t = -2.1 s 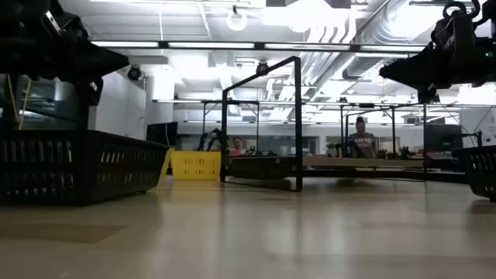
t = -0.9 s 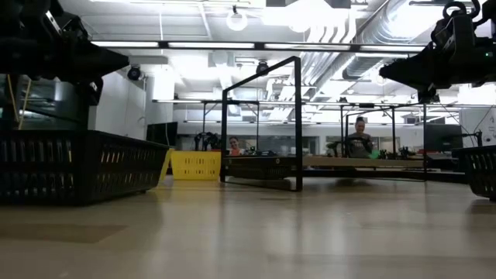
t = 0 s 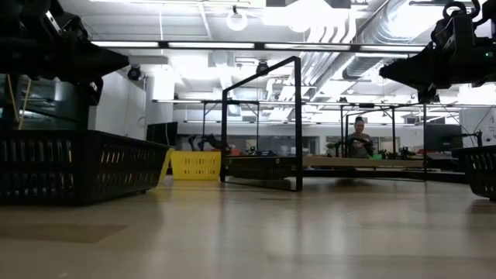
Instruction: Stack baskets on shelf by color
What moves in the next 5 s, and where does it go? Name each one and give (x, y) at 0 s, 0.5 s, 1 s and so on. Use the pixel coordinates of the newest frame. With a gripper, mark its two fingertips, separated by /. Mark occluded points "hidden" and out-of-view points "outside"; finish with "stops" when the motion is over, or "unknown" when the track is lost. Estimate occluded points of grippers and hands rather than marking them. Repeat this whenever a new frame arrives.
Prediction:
robot's left gripper: (128, 62)/(128, 62) (130, 60)/(130, 60) (135, 43)/(135, 41) (151, 80)/(160, 75) (150, 100)/(162, 98) (109, 130)/(129, 129) (84, 139)/(107, 136) (81, 147)/(103, 143) (77, 158)/(99, 153) (81, 162)/(99, 158) (93, 147)/(93, 147)

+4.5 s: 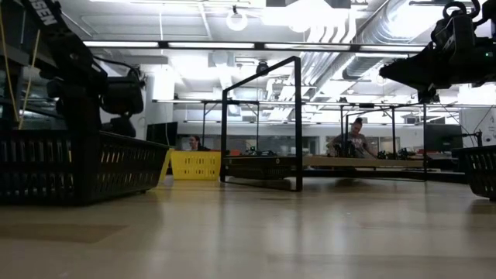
black slotted plastic basket: hidden hidden hidden (196, 96) (229, 104) (262, 111) (281, 114) (281, 110) (291, 110) (304, 126) (306, 136)
robot's left gripper: (81, 162)/(99, 158) (93, 147)/(93, 147) (126, 97)/(126, 97) (181, 89)/(181, 89) (233, 89)/(233, 89) (253, 108)/(253, 108) (257, 114)/(257, 114) (254, 111)/(254, 111) (263, 105)/(263, 105) (278, 127)/(278, 127) (276, 131)/(276, 131)

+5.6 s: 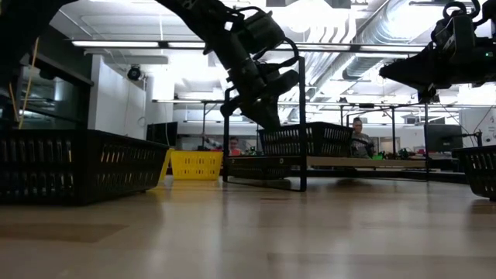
robot's left gripper: (273, 131)/(278, 129) (266, 83)/(275, 78) (248, 31)/(255, 23) (204, 15)/(206, 6) (171, 21)/(167, 10) (167, 62)/(164, 53) (148, 45)/(147, 42) (136, 61)/(136, 61) stops
robot's right gripper: (380, 73)/(380, 73) (380, 73)/(380, 73) (380, 73)/(380, 73) (380, 73)/(380, 73) (380, 73)/(380, 73) (381, 58)/(381, 58) (381, 54)/(381, 54) (381, 53)/(381, 53) (361, 91)/(361, 91) (335, 135)/(335, 135) (318, 147)/(318, 147)

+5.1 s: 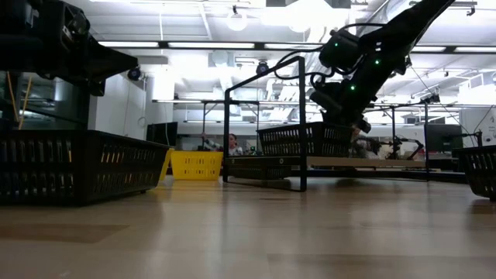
black slotted plastic basket: (305, 139) (300, 139) (295, 139) stops
black slotted plastic basket: (491, 172) (491, 172) (491, 172) (491, 172) (491, 172) (491, 172) (491, 172) (491, 172) (492, 171) (480, 138) (445, 89)
robot's right gripper: (318, 148)/(318, 148) (315, 146)/(315, 146) (304, 137)/(304, 137) (315, 123)/(315, 123) (445, 93)/(445, 93) outside outside outside outside outside (463, 81)/(463, 81)

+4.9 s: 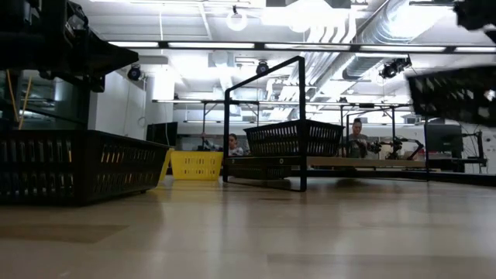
black slotted plastic basket: (293, 139) (293, 139) (293, 139) (293, 139) (293, 139) (296, 139) (298, 139) (298, 139) (299, 137) (301, 131) (300, 133)
black slotted plastic basket: (463, 95) (373, 64) (339, 49) (302, 65) (295, 87) (299, 67) (305, 53) (322, 64) (320, 95) (313, 100) (315, 95)
robot's right gripper: (493, 89)/(493, 89) (394, 68)/(394, 68) (364, 56)/(364, 56) (336, 75)/(336, 75) (330, 100)/(330, 100) (340, 89)/(340, 89) (308, 34)/(308, 34) (298, 47)/(298, 47) (288, 78)/(288, 78) (282, 80)/(282, 80) (289, 66)/(289, 66)

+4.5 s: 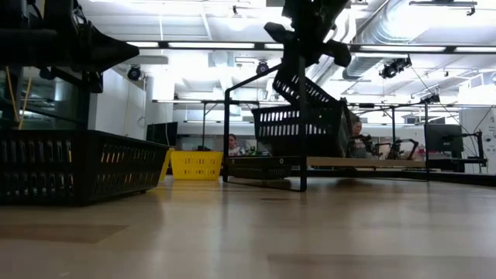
black slotted plastic basket: (301, 131) (300, 133) (299, 135) (301, 137) (311, 138) (322, 139) (330, 139) stops
black slotted plastic basket: (313, 100) (315, 95) (317, 89) (320, 86) (326, 91) (332, 96) (337, 105) (334, 132) stops
robot's right gripper: (282, 80)/(282, 80) (289, 66)/(289, 66) (282, 58)/(282, 58) (278, 72)/(278, 72) (286, 82)/(286, 82) (293, 85)/(293, 85) (298, 85)/(298, 85) (301, 86)/(294, 84) (326, 79)/(315, 77) (368, 102)/(367, 101) (372, 94)/(372, 94)

